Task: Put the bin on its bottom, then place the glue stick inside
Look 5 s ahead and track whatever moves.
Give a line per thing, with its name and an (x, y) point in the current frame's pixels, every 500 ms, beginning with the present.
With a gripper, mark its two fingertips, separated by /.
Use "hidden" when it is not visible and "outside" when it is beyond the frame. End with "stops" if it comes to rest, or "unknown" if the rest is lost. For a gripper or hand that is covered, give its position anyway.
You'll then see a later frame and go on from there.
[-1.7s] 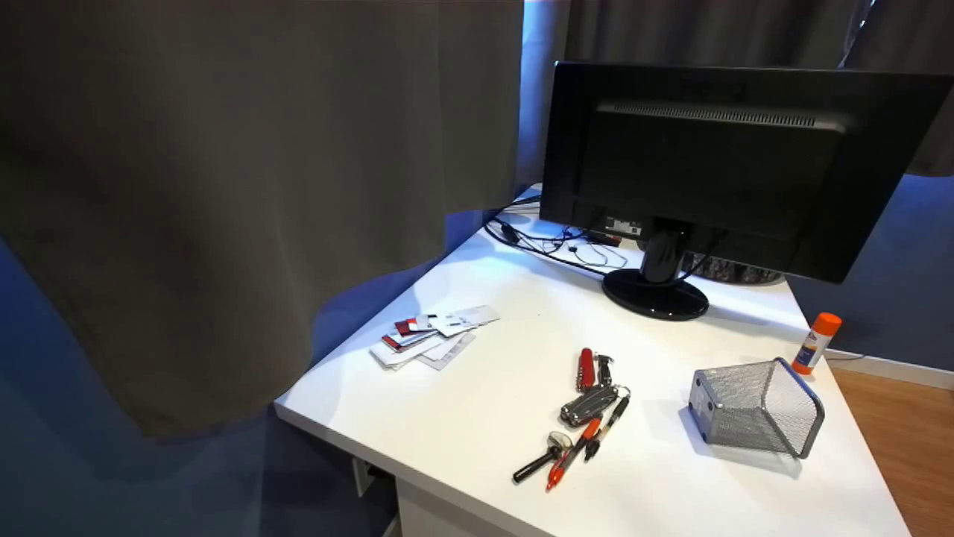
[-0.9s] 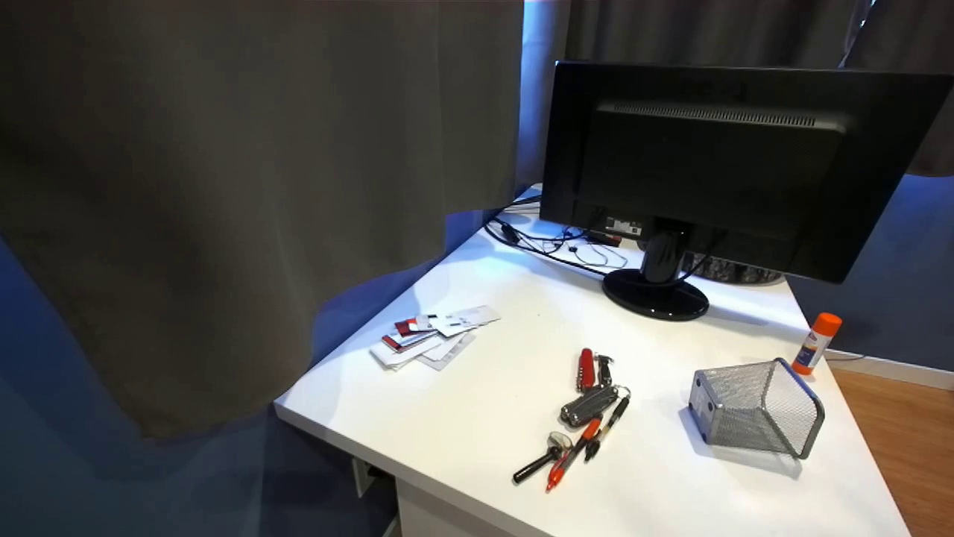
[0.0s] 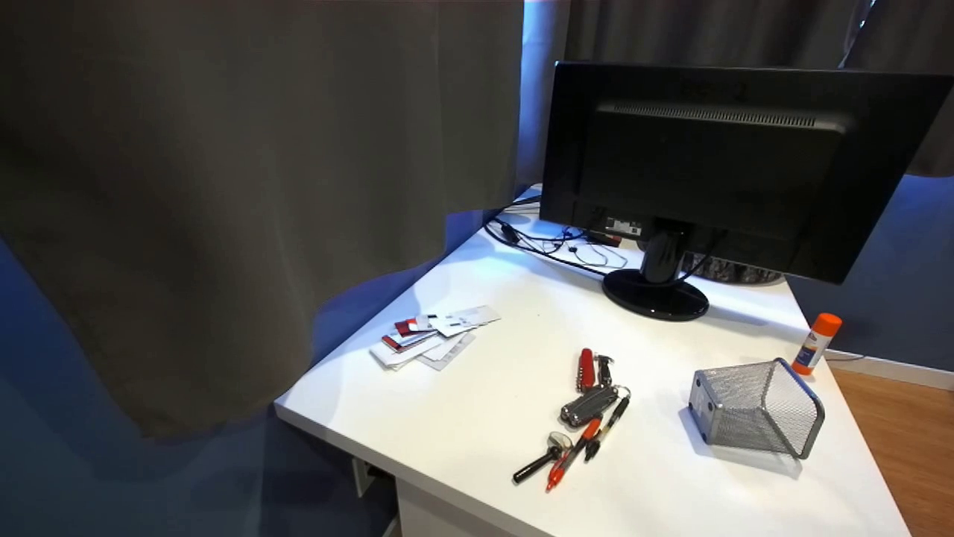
silver wire mesh bin: (756, 407) (756, 407) (756, 407) (756, 407) (756, 407) (756, 407) (763, 392) (774, 375) (790, 373) stops
gripper: outside outside (889, 356)/(886, 311) (821, 375)/(809, 333) (795, 390)/(779, 351) (777, 390)/(767, 370) (770, 363)/(768, 359) (778, 337)/(776, 335) (785, 346)/(782, 346) (789, 339)/(786, 340) (779, 348)/(776, 349)

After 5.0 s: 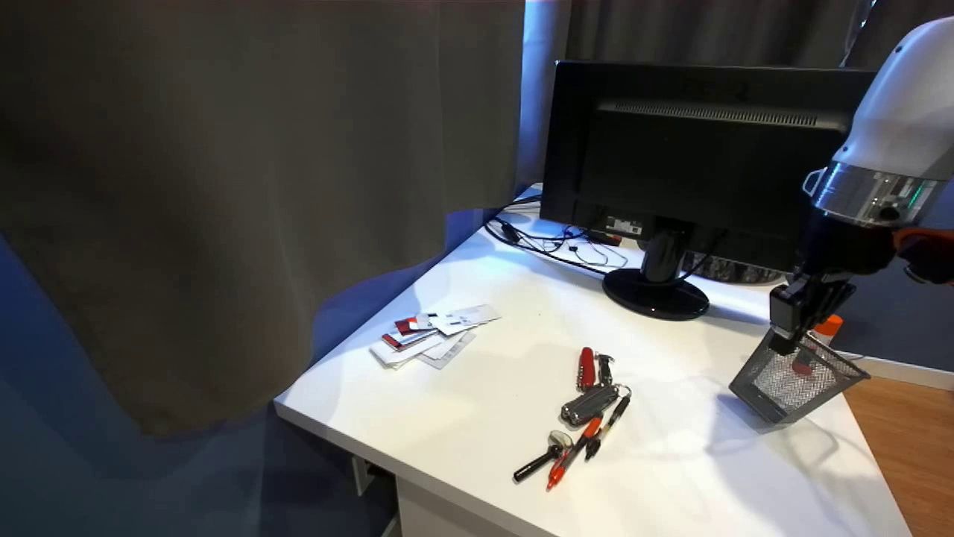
silver wire mesh bin: (794, 377) (778, 377) stops
glue stick with orange cap: (815, 343) (815, 343) (815, 343) (815, 343) (815, 343) (815, 343) (815, 343) (817, 343) (814, 316) (814, 279) (811, 294)
gripper: (779, 348)/(776, 349) (774, 343)/(757, 347) (806, 292)/(764, 296) (859, 281)/(809, 281) (877, 309)/(827, 311) (865, 327)/(819, 333) (843, 323)/(807, 328) (830, 328)/(815, 330) (822, 307)/(808, 310) (829, 256)/(816, 260) (818, 265)/(806, 271)

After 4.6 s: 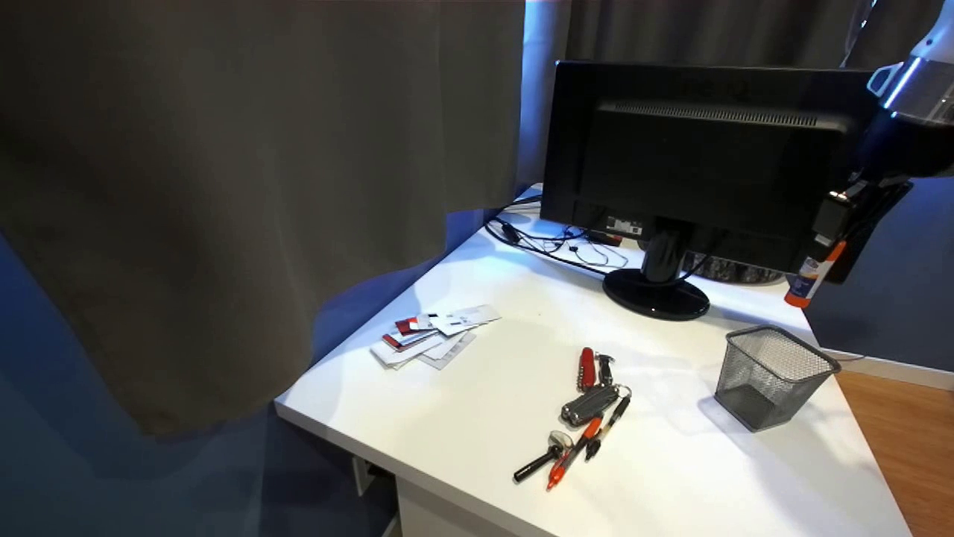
glue stick with orange cap: (814, 272) (810, 299) (807, 336) (792, 360) (780, 367) (776, 369) (771, 371) stops
gripper: (827, 251)/(814, 256) (818, 273)/(807, 279) (816, 314)/(806, 320) (799, 339)/(789, 344) (788, 345)/(778, 350) (781, 346)/(771, 352) (778, 350)/(768, 355) (778, 353)/(765, 361) (786, 317)/(755, 333) (798, 280)/(763, 292) (866, 262)/(839, 272)

